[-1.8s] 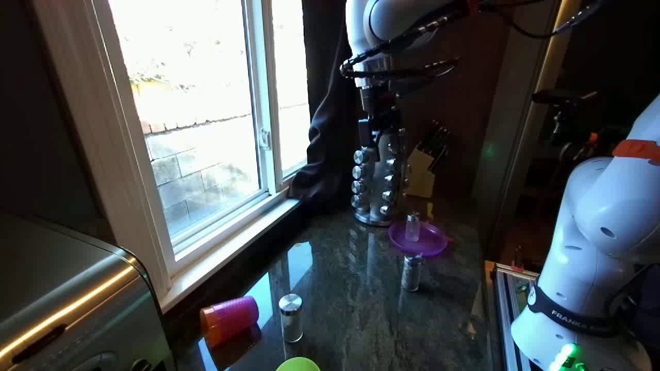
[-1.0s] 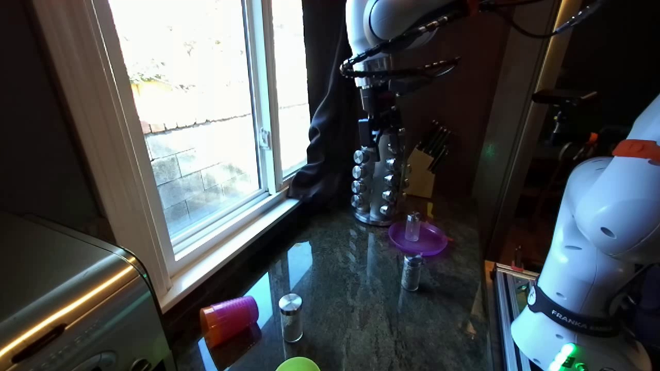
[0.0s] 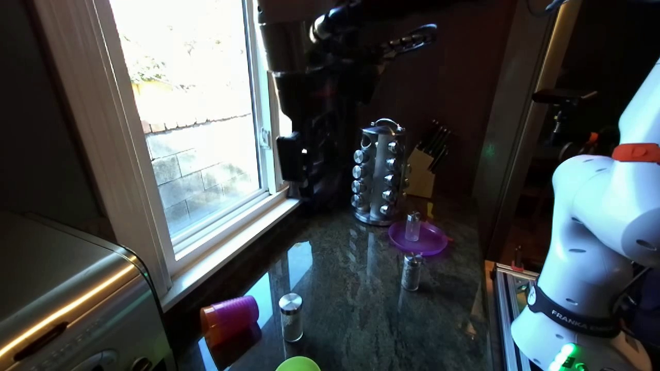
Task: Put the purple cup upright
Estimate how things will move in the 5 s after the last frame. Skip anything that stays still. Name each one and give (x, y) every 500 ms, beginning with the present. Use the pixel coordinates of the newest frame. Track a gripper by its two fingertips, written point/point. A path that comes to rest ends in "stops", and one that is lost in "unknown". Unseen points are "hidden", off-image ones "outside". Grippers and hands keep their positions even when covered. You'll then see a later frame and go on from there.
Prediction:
gripper: (329, 162)/(309, 193) (281, 190)/(247, 220) (272, 198)/(238, 229) (240, 241)/(194, 264) (242, 261)/(200, 284) (237, 282)/(196, 311) (234, 282)/(194, 312) (235, 283)/(196, 312) (233, 282)/(196, 312) (236, 289)/(201, 319) (228, 297)/(209, 313)

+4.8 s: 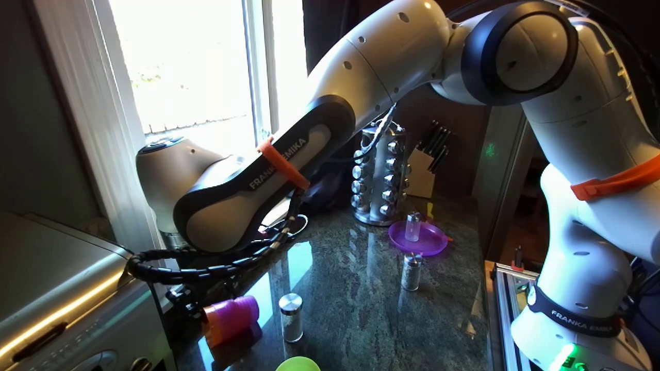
purple cup with nested orange cup: (230, 319) (232, 327) (234, 334) (235, 340) (234, 344) (233, 347) (235, 342) (237, 336) (239, 330) (245, 329) (250, 328)
gripper: (232, 295)/(206, 317) (220, 296)/(213, 301) (220, 294)/(220, 295) (231, 283)/(213, 299) (244, 279)/(204, 309) (245, 290)/(200, 316) (241, 294)/(195, 317) (235, 301)/(189, 321) (246, 301)/(203, 322) (255, 298)/(219, 318) (258, 299)/(243, 309)

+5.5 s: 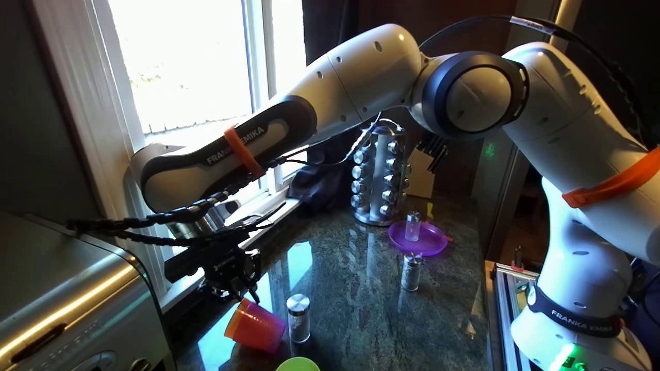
purple cup with nested orange cup: (255, 327) (209, 329) (207, 297) (250, 264) (293, 232) (306, 222) (324, 227) stops
gripper: (258, 299)/(250, 304) (229, 303)/(225, 304) (226, 271)/(223, 272) (251, 229)/(248, 230) (309, 211)/(307, 212) (318, 204)/(316, 204) (335, 211)/(333, 211) (339, 209)/(337, 209) (335, 212)/(333, 212) (337, 208)/(322, 206) (344, 198)/(315, 198)

